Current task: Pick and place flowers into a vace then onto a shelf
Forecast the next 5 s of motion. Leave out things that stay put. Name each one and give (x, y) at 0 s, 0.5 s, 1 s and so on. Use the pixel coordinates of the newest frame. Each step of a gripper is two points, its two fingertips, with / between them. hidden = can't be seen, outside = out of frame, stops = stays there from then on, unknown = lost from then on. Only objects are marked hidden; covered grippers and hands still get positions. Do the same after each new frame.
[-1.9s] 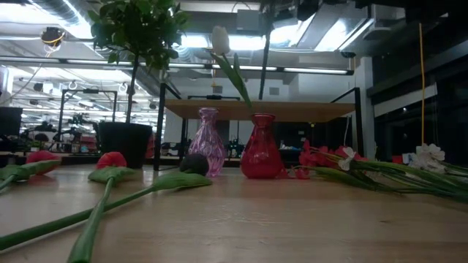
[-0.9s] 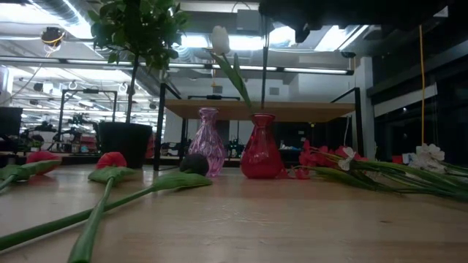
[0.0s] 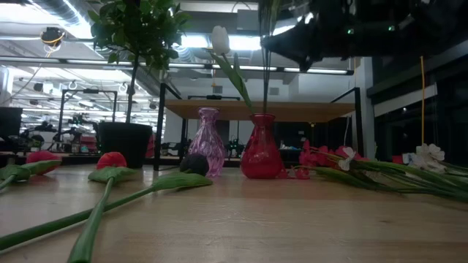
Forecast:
pink flower bunch: (267, 44) (259, 45) (255, 44) (250, 42) (244, 40) stops
robot's left gripper: outside outside outside outside outside (130, 17)/(130, 17) (115, 80)/(115, 80) (53, 91)/(53, 90) (15, 123)/(24, 122) (1, 140)/(27, 141) (2, 166)/(30, 168)
robot's right gripper: (260, 48)/(260, 48) (251, 67)/(251, 68) (250, 79)/(250, 80) (250, 85)/(251, 88) (271, 60)/(272, 67) (287, 46)/(286, 50) (294, 58)/(293, 59) (294, 59)/(294, 60) (293, 62)/(293, 62) (292, 67)/(292, 67) (292, 68)/(292, 68)

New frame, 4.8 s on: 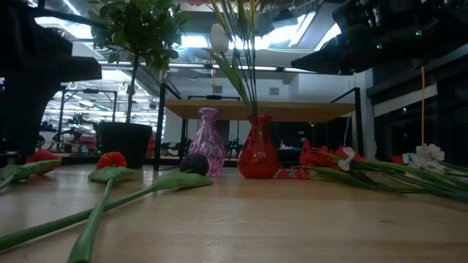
red tulip: (26, 168) (35, 169) (64, 157) (89, 88) (93, 58) (95, 9) (126, 35) (180, 48) (231, 56) (236, 57) (239, 54)
robot's left gripper: outside/(28, 157) (3, 183)/(32, 185) (12, 165)/(14, 165) (62, 96)/(63, 96) (43, 66)/(44, 66) (92, 12)/(92, 12) outside outside outside outside outside
robot's right gripper: (292, 67)/(292, 67) (292, 68)/(292, 68) (293, 71)/(292, 71) (294, 69)/(293, 69) (303, 52)/(302, 53) (327, 15)/(325, 16) (334, 14)/(332, 15) (329, 4)/(328, 5) outside outside outside

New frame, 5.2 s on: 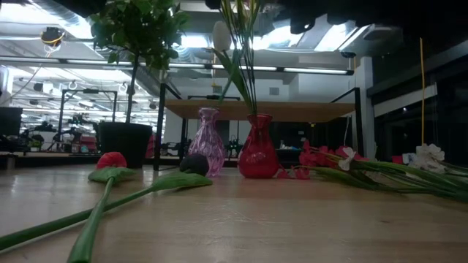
red tulip: (240, 53) (245, 53) (246, 54) (249, 56) (253, 56) (262, 53) (268, 48) (278, 49) (273, 43) (272, 45) (271, 46)
robot's right gripper: outside outside outside outside outside outside (272, 7)/(272, 7) (281, 14)/(281, 14) (267, 44)/(267, 44) (264, 53)/(264, 53) (269, 57)/(269, 57)

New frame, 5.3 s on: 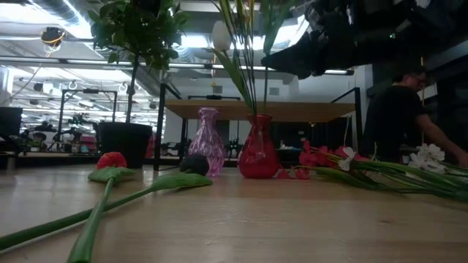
red tulip: (271, 47) (267, 53) (285, 45) (288, 45) (290, 47) (294, 48) (305, 46) stops
robot's right gripper: (262, 66)/(262, 66) (263, 67)/(262, 70) (283, 54)/(281, 60) (284, 58)/(282, 64) (273, 76)/(271, 80) (273, 87)/(271, 90) (282, 91)/(279, 93) (290, 103)/(287, 104) (293, 92)/(289, 94) (300, 94)/(296, 96) (302, 96)/(296, 98)

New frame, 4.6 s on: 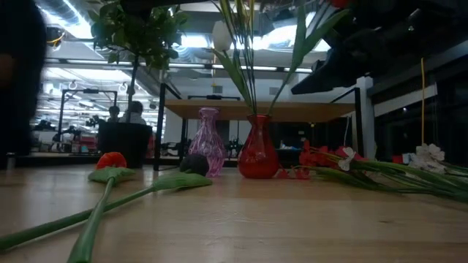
red tulip: (307, 44) (307, 44) (298, 39) (300, 41) stops
robot's left gripper: outside outside outside (166, 23)/(166, 23) (160, 17)/(160, 17) (162, 15)/(162, 15) (169, 7)/(169, 7) (170, 4)/(170, 3) stops
robot's right gripper: (297, 92)/(292, 94) (303, 96)/(298, 98) (317, 83)/(311, 86) (331, 66)/(326, 71) (362, 60)/(357, 65) (406, 71)/(405, 72) (439, 15)/(438, 16) outside (467, 86)/(467, 86) (428, 107)/(428, 107) (456, 120)/(454, 125)

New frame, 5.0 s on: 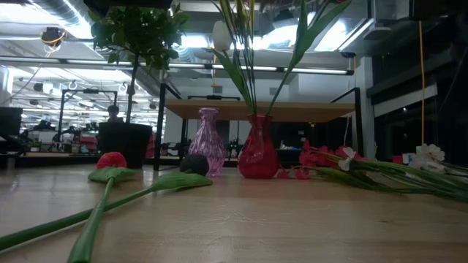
red tulip: (303, 42) (303, 42) (303, 42) (303, 42) (303, 42) (303, 42) (303, 42) (303, 42) (303, 42) (303, 42) (285, 46)
white flower bunch: (423, 169) (423, 169) (423, 169) (423, 169) (423, 172) (411, 172) (408, 143) (404, 113) (407, 91) (373, 38) (304, 18)
robot's right gripper: (456, 120)/(454, 125) outside outside outside outside outside outside outside outside outside outside

